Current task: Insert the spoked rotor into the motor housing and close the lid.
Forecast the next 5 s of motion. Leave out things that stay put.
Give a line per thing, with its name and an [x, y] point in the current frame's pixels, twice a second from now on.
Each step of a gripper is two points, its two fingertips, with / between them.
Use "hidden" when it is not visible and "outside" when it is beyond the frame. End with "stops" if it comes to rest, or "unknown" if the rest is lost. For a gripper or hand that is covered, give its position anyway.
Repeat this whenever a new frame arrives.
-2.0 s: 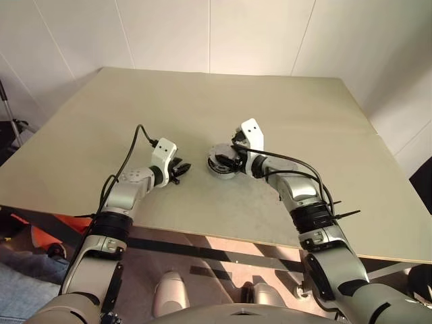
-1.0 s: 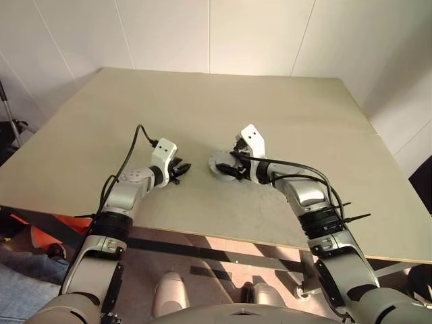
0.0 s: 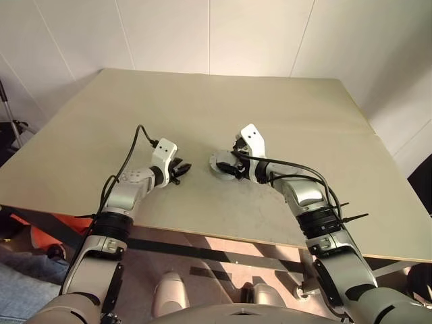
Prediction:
grey round motor lid: [224, 162] [225, 160] [223, 156] [225, 159] [225, 160] [226, 160] [227, 159] [230, 160] [232, 160] stops
round metal motor housing: [225, 166] [225, 164] [225, 163] [225, 164] [225, 164] [226, 164] [227, 163] [230, 164] [232, 165] stops
left gripper: [192, 164]/[183, 159] [192, 165]/[183, 160] [191, 165]/[183, 160] [192, 167]/[183, 161] [192, 167]/[184, 161] [192, 167]/[184, 161] [192, 167]/[184, 161] [192, 167]/[184, 162] [192, 167]/[184, 162] [207, 145]/[202, 146] [225, 148]/[220, 152]
right gripper: [216, 163]/[231, 152] [217, 161]/[232, 150] [215, 158]/[230, 146] [216, 160]/[232, 148] [217, 161]/[232, 150] [217, 160]/[232, 150] [218, 159]/[234, 149] [221, 160]/[236, 149] [224, 162]/[238, 149] stops

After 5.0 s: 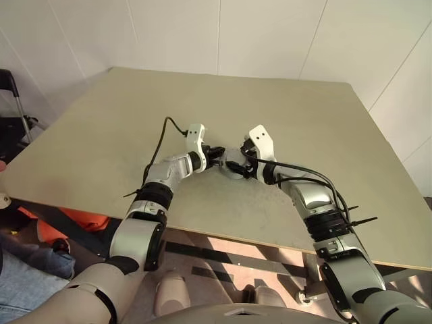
grey round motor lid: [234, 161] [236, 161] [238, 163] [240, 164] [239, 163] [232, 162] [226, 163] [220, 164] [223, 156] [222, 131] [218, 125]
round metal motor housing: [234, 165] [235, 165] [238, 167] [240, 169] [238, 169] [232, 167] [225, 168] [220, 169] [223, 161] [222, 135] [218, 130]
left gripper: [225, 148]/[220, 152] [229, 153]/[225, 157] [232, 152]/[227, 157] [234, 153]/[229, 158] [233, 153]/[228, 157] [227, 151]/[223, 156] [227, 149]/[222, 153] [226, 146]/[221, 151] [207, 141]/[205, 152] [206, 133]/[202, 140] [206, 120]/[204, 136]
right gripper: [225, 162]/[240, 149] [227, 162]/[242, 149] [237, 157]/[257, 147] [256, 154]/[263, 161] [247, 159]/[257, 174] [238, 154]/[246, 171] [230, 155]/[238, 171] [224, 158]/[231, 171] [227, 151]/[234, 163] [226, 126]/[231, 138] [221, 120]/[226, 133]

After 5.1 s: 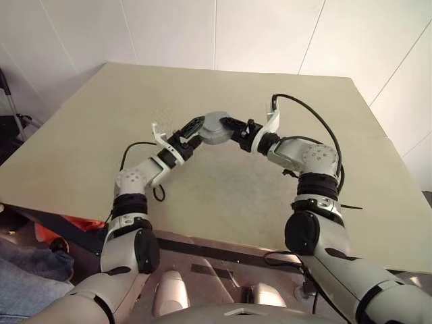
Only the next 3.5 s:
grey round motor lid: [217, 125] [213, 125] [216, 123] [204, 126] [180, 133] [158, 141] [151, 144] [146, 145]
round metal motor housing: [217, 130] [213, 130] [216, 128] [204, 130] [180, 137] [158, 145] [151, 147] [147, 148]
left gripper: [206, 117]/[205, 136] [213, 117]/[210, 132] [212, 115]/[208, 133] [201, 119]/[198, 132] [177, 127]/[175, 138] [141, 126]/[141, 140] [141, 124]/[136, 134] [202, 148]/[184, 139]
right gripper: [219, 119]/[225, 133] [217, 119]/[222, 133] [219, 118]/[225, 131] [224, 112]/[232, 127] [228, 110]/[238, 126] [224, 117]/[236, 131] [233, 127]/[247, 134] [259, 144]/[279, 133]

